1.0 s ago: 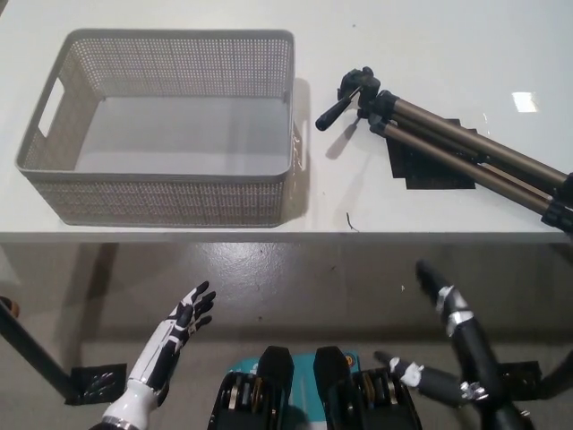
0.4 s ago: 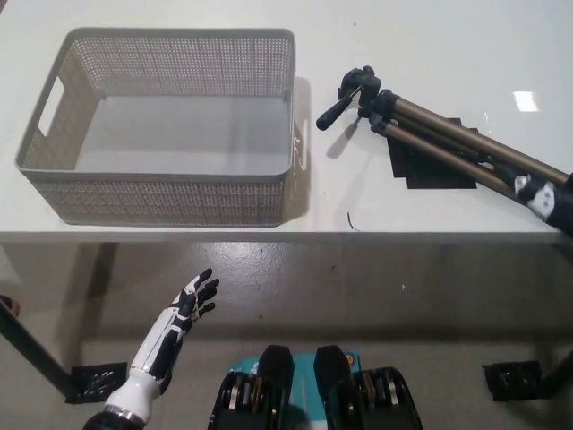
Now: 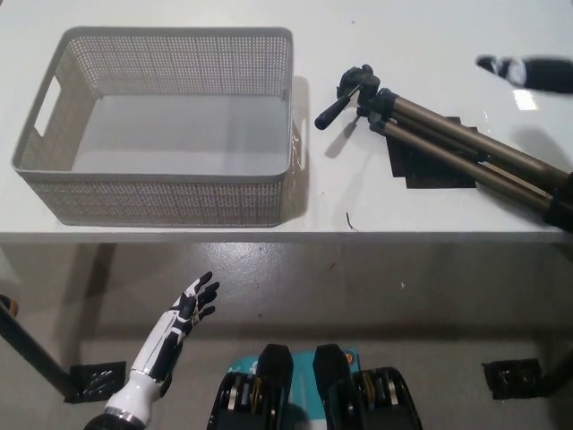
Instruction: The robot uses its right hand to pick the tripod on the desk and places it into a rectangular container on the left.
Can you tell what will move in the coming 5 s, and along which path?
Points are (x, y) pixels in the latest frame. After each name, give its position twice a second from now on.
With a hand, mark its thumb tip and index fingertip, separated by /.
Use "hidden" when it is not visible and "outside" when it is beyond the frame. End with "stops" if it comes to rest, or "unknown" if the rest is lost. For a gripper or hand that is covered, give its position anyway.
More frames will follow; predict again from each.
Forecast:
folded bronze and black tripod: (473, 154) (473, 154) (473, 154) (470, 153) (463, 155) (468, 141) (477, 123) (499, 44) (505, 12) (392, 7) (274, 17)
left robot hand: (192, 297)/(210, 273) (192, 298)/(210, 274) (191, 297)/(209, 273) (194, 296)/(213, 271) (196, 294)/(214, 270) (197, 288)/(216, 263) (197, 288)/(216, 263) (197, 289)/(216, 264) (196, 296)/(215, 271) (199, 305)/(217, 281) (205, 304)/(223, 281)
right robot hand: (477, 61)/(546, 0) (439, 81)/(455, 11) (457, 136)/(448, 65) (452, 182)/(447, 122) (450, 181)/(450, 125) (452, 167)/(457, 109) (467, 144)/(474, 87) (496, 61)/(504, 16) (497, 8)/(503, 0) (373, 0)/(376, 0) (262, 13)/(259, 5)

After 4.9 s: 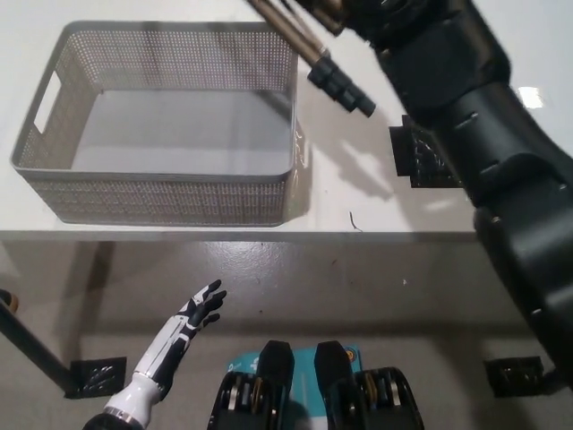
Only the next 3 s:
folded bronze and black tripod: (286, 7) (225, 58) (216, 113) (215, 130) stops
left robot hand: (202, 305)/(220, 281) (214, 303)/(232, 280) (220, 300)/(239, 278) (225, 300)/(243, 277) (227, 302)/(245, 278) (227, 308)/(244, 284) (221, 305)/(238, 281)
right robot hand: (271, 0)/(269, 0) (227, 65)/(219, 25) (205, 102)/(194, 39) (192, 66)/(199, 8) (328, 11)/(363, 0) (417, 75)/(475, 0) (441, 260)/(516, 177)

